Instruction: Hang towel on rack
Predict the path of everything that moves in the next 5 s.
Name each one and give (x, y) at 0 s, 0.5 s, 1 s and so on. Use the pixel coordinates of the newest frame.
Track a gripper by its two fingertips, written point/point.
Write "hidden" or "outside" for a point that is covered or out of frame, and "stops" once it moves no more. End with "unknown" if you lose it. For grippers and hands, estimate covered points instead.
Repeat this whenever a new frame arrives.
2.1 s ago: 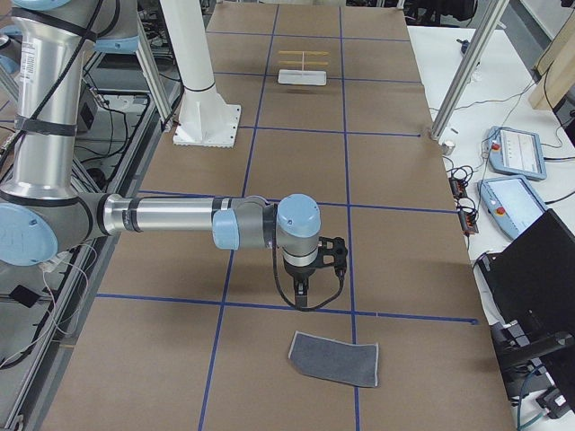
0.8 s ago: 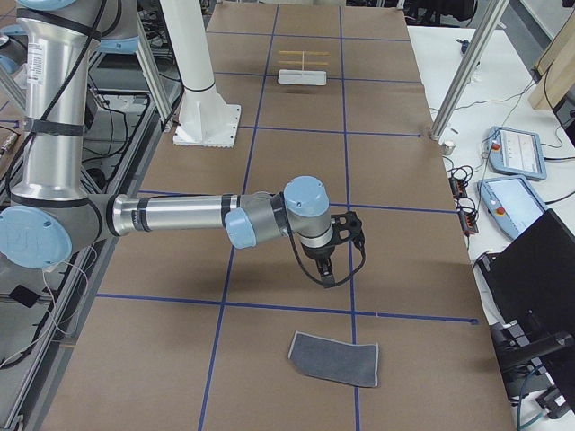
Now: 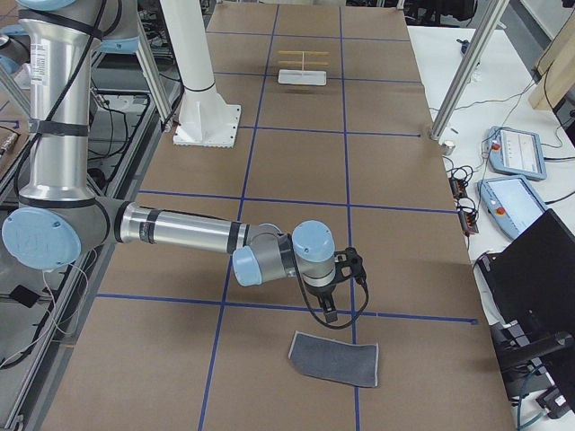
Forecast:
grey towel: (334, 359) (334, 359) (334, 359) (334, 359) (334, 359) (334, 359) (334, 360) (343, 360) (361, 358) (379, 357) (374, 288)
robot's right gripper: (319, 286)/(329, 316) (314, 324)/(323, 356) (311, 345)/(319, 376) (312, 348)/(320, 375) (314, 355)/(319, 378) (314, 356)/(319, 378) (312, 359)/(317, 379) (315, 368)/(315, 370) (333, 359)/(333, 360) (363, 330)/(363, 332) (381, 247)/(381, 248)

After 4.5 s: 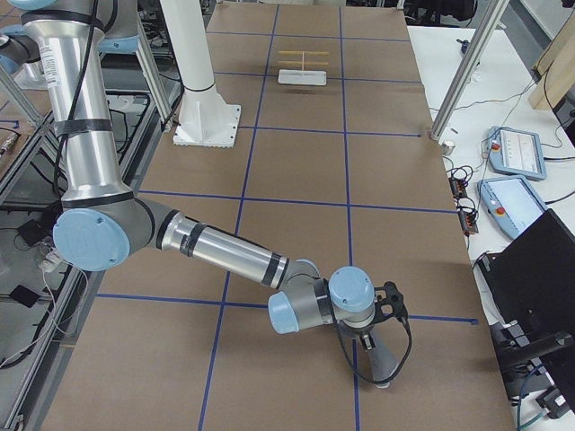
grey towel: (379, 357) (373, 286) (368, 214) (362, 142) (352, 117) (342, 97) (335, 83) (333, 82) (331, 82) (327, 82) (323, 83)
robot's left gripper: outside outside outside (341, 2)/(336, 3) (340, 27)/(336, 25) (332, 47)/(328, 44) (328, 59)/(323, 56) (326, 63)/(323, 60) stops
robot's right gripper: (364, 329)/(364, 330) (381, 244)/(382, 245) (371, 162)/(371, 163) (355, 123)/(355, 124) (340, 94)/(341, 94) (330, 72)/(330, 72) (324, 65)/(325, 66) (322, 64)/(322, 64) (321, 65)/(322, 65) (321, 67)/(322, 67) (321, 66)/(325, 72)

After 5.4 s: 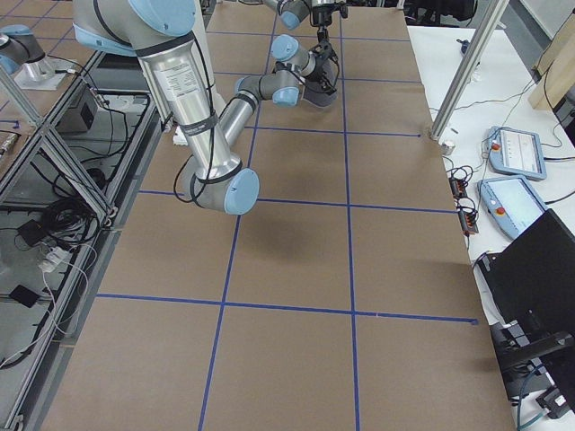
grey towel: (320, 84) (320, 77) (320, 70) (321, 64) (319, 61) (317, 59) (315, 58) (315, 61) stops
robot's left gripper: (324, 61)/(324, 61) (322, 59)/(322, 59) (321, 49)/(321, 49) (320, 38)/(320, 38) (316, 31)/(316, 31) (315, 30)/(315, 30) (317, 31)/(314, 32) (325, 22)/(318, 24) (332, 4)/(326, 11) outside/(320, 2) outside/(314, 1)
robot's right gripper: (325, 77)/(334, 92) (348, 114)/(354, 132) (366, 155)/(378, 172) (377, 189)/(394, 207) (382, 219)/(402, 241) (373, 247)/(394, 271) (361, 267)/(380, 294) (344, 285)/(361, 314) (324, 301)/(337, 332) stops

